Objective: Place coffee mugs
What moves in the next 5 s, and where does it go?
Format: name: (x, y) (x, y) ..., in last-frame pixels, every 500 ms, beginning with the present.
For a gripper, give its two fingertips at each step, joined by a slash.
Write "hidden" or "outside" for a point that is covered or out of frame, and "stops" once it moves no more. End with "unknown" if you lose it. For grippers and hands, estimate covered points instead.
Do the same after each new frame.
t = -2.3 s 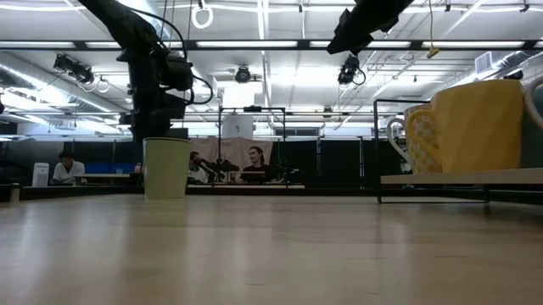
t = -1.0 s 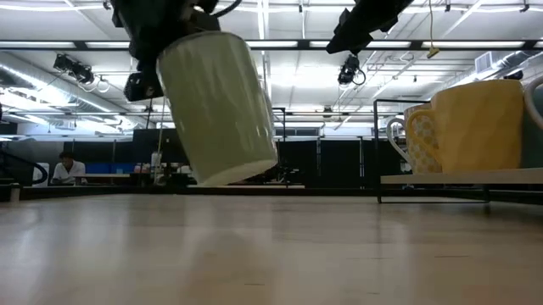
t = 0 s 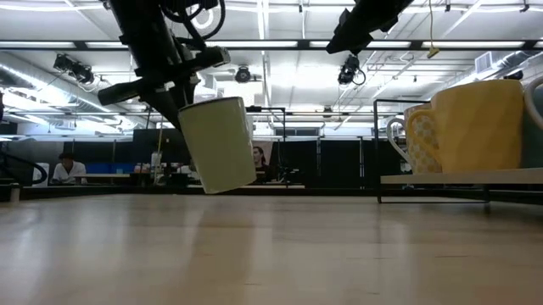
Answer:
light green mug with white handle: (218, 145) (217, 155) (220, 160) (228, 160) (250, 159) (270, 159) (270, 159) (270, 159) (270, 159) (274, 153) (279, 146)
robot's left gripper: (188, 133)/(193, 132) (188, 144)/(192, 143) (190, 143)/(202, 139) (194, 141)/(210, 135) (218, 123)/(233, 112) (245, 91)/(256, 76) (231, 76)/(238, 65) (216, 96)/(223, 89) (214, 98)/(220, 91) stops
robot's right gripper: (335, 43)/(330, 50) (333, 41)/(328, 49) (334, 42)/(329, 49) (334, 42)/(329, 49) (332, 40)/(327, 47) (311, 24)/(309, 33) (292, 27)/(297, 43) (267, 86)/(272, 98) (263, 116)/(267, 125) (270, 128)/(273, 136) (272, 132)/(272, 133)

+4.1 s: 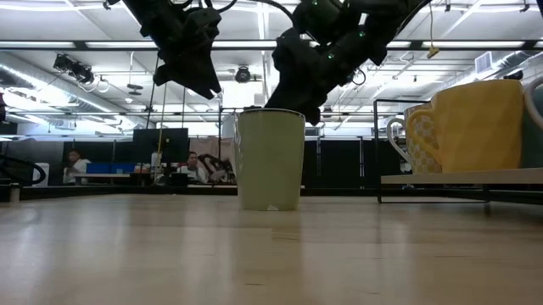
light green mug with white handle: (270, 159) (275, 152) (281, 145) (286, 137) (393, 68) (484, 16) (509, 36) (529, 67) (538, 88) stops
robot's right gripper: (263, 118)/(267, 127) (271, 129)/(274, 136) (272, 132)/(272, 132) (285, 115)/(285, 116) (350, 31)/(349, 32) (449, 12)/(448, 13) (481, 20)/(480, 21) (501, 61)/(500, 62) (509, 61)/(506, 63) (509, 62)/(504, 65) (510, 61)/(501, 66)

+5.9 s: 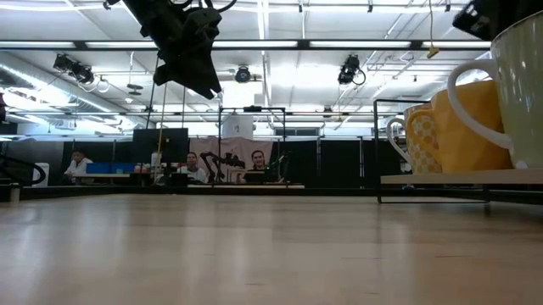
red mug with white handle: hidden hidden hidden hidden hidden hidden hidden hidden (51, 110) (178, 77) (272, 69)
robot's left gripper: (213, 98)/(220, 92) (213, 93)/(218, 85) (72, 52)/(68, 24) outside outside outside outside outside (74, 107)/(73, 104) (239, 55)/(238, 54) (293, 53)/(290, 52)
robot's right gripper: (517, 42)/(499, 53) outside outside outside outside outside outside outside outside outside/(346, 1) (349, 8)/(344, 14)

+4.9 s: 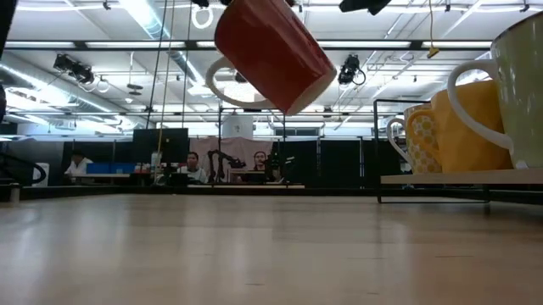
red mug with white handle: (271, 53) (273, 113) (276, 136) (297, 136) (317, 139) (328, 145) stops
robot's left gripper: (282, 47)/(280, 46) (304, 95)/(298, 95) (308, 120)/(302, 121) (327, 115)/(322, 116) (340, 110)/(328, 113) (382, 86)/(364, 93) (358, 62)/(347, 65) (243, 25)/(232, 16) (195, 81)/(188, 74) (197, 119)/(193, 114) (201, 116)/(197, 111)
robot's right gripper: (347, 4)/(342, 10) (370, 28)/(364, 33) (372, 26)/(366, 31) (373, 24)/(367, 30) (373, 24)/(367, 30) (373, 24)/(367, 30) (373, 24)/(367, 30) outside outside (291, 40)/(287, 52) (297, 87)/(293, 94)

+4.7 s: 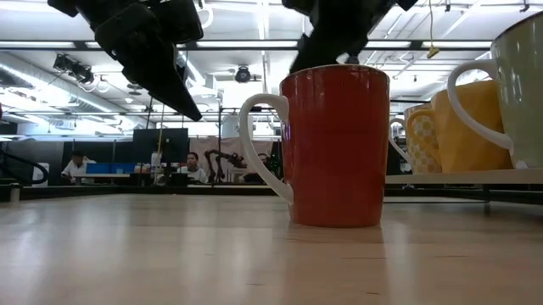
red mug with white handle: (329, 146) (329, 146) (341, 119) (352, 93) (437, 17) (512, 0) (533, 0) (541, 0) hidden hidden hidden
robot's right gripper: (297, 72)/(292, 82) (306, 103)/(301, 110) (306, 118)/(305, 118) (323, 92)/(323, 93) (365, 10)/(364, 12) outside outside outside outside outside outside

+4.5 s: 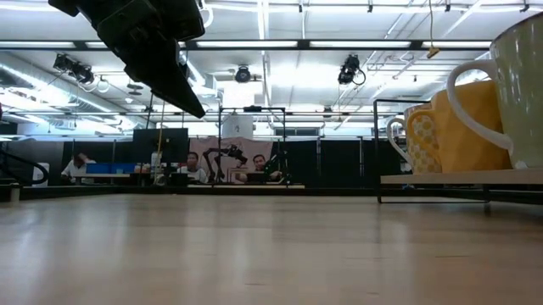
robot's left gripper: (203, 115)/(199, 109) (203, 115)/(199, 109) (203, 115)/(199, 109) (203, 115)/(199, 109) (203, 114)/(200, 109) (208, 111)/(205, 105) (211, 108)/(209, 102) stops
robot's right gripper: outside outside outside outside outside outside outside outside outside outside/(443, 6) (436, 22)/(429, 32)

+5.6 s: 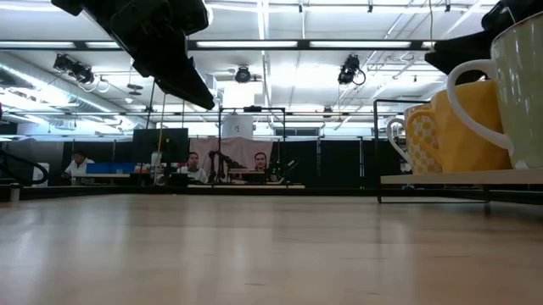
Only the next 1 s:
robot's right gripper: (431, 49)/(423, 57) (431, 63)/(424, 71) (431, 67)/(424, 75)

